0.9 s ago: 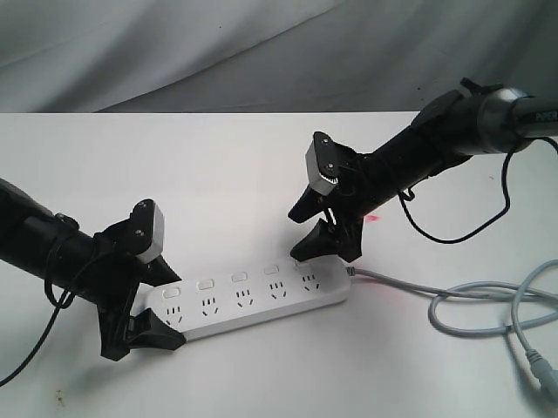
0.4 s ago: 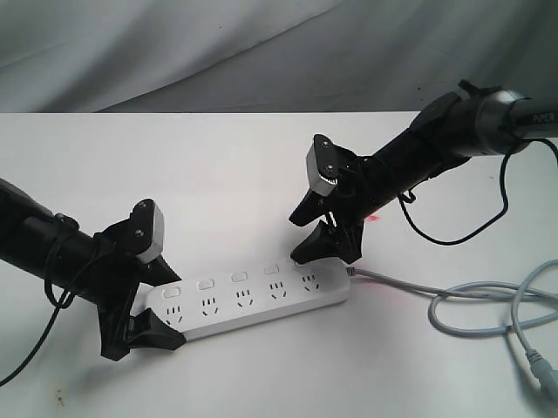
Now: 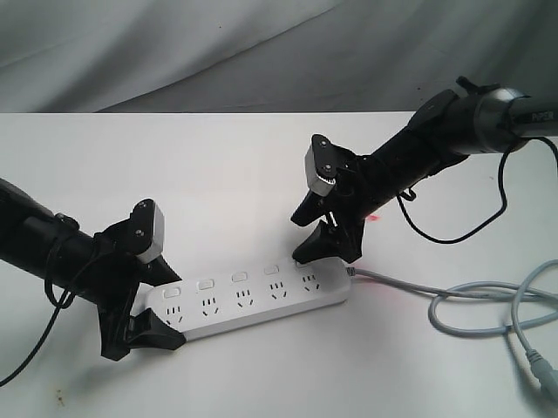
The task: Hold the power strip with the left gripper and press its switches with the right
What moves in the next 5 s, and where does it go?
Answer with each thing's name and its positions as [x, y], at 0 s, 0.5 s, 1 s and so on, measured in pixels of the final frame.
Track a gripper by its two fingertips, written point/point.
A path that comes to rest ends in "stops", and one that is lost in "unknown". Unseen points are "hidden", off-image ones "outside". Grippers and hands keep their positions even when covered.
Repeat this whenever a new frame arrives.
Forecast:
robot's right gripper: [299, 265]/[297, 230] [294, 247]/[293, 211] [312, 46]/[343, 11] outside outside outside outside outside outside outside outside

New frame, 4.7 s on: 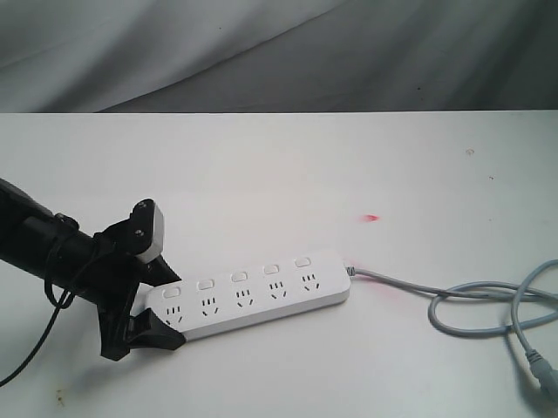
robot's left gripper: [180, 291]/[184, 340] [180, 291]/[184, 340] [180, 291]/[184, 340] [180, 291]/[184, 340] [180, 296]/[181, 347] [166, 221]/[182, 286] [74, 143]/[105, 186] [96, 157]/[96, 157] [65, 106]/[65, 106] outside outside

